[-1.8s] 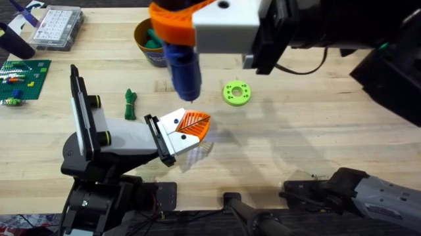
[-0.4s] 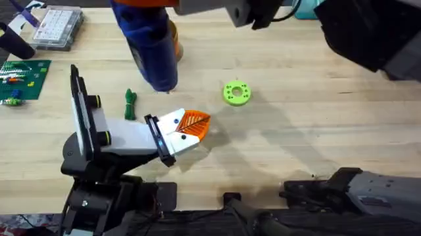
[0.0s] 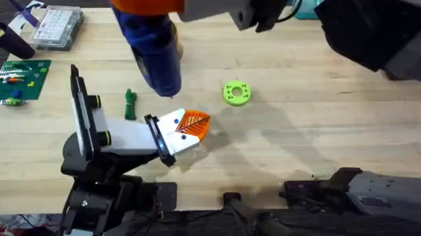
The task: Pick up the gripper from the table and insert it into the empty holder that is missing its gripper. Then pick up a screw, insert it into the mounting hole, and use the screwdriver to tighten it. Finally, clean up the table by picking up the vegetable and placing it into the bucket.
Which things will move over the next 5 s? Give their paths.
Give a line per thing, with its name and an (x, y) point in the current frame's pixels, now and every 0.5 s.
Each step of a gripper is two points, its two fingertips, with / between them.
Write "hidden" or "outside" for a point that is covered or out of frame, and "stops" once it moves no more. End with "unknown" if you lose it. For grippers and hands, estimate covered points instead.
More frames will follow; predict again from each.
blue electric screwdriver: (143, 17) (147, 23) (150, 37) (147, 49) (145, 59) (146, 60) (149, 63) stops
robot's right gripper: outside outside (118, 22)/(117, 19) (122, 58)/(121, 56) (118, 62)/(117, 60) (121, 66)/(120, 64) (123, 68)/(123, 66) (125, 68)/(124, 66) (128, 71)/(127, 69) (131, 69)/(131, 67) (129, 68)/(128, 66)

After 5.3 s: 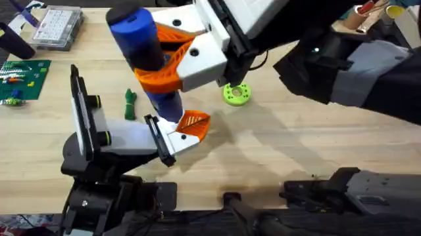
blue electric screwdriver: (151, 64) (152, 65) (153, 66) (152, 65) (151, 65) (151, 65) (152, 65) (146, 55) (153, 41) (191, 31) (239, 30)
robot's right gripper: (129, 68)/(128, 66) (131, 70)/(130, 69) (131, 71)/(130, 69) (130, 70)/(130, 68) (130, 69)/(130, 68) (130, 69)/(130, 68) (131, 72)/(131, 70) (130, 73)/(129, 71) (94, 0)/outside (169, 23)/(169, 23) (220, 18)/(221, 17)

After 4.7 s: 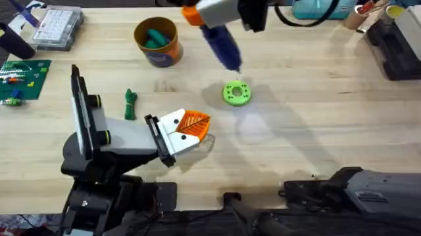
blue electric screwdriver: (212, 28) (257, 31) (280, 55) (294, 71) stops
robot's left gripper: (210, 119)/(210, 119) (210, 119)/(210, 119) (210, 118)/(210, 118) (210, 118)/(210, 118) (200, 102)/(219, 134) (196, 96)/(218, 126) (164, 69)/(198, 85) (107, 66)/(148, 71) (89, 88)/(123, 82) (110, 105)/(138, 101) (120, 106)/(147, 106)
robot's right gripper: (188, 8)/(188, 7) (242, 22)/(242, 22) (270, 54)/(271, 54) (279, 72)/(279, 72) (274, 78)/(283, 51) (282, 19)/outside (302, 33)/(349, 21) (300, 50)/(344, 44) (300, 51)/(344, 45) (297, 54)/(340, 47) (297, 54)/(340, 47)

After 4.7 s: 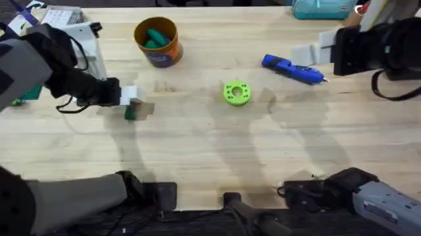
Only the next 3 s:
robot's left gripper: (112, 104)/(140, 101) (120, 106)/(147, 107) stops

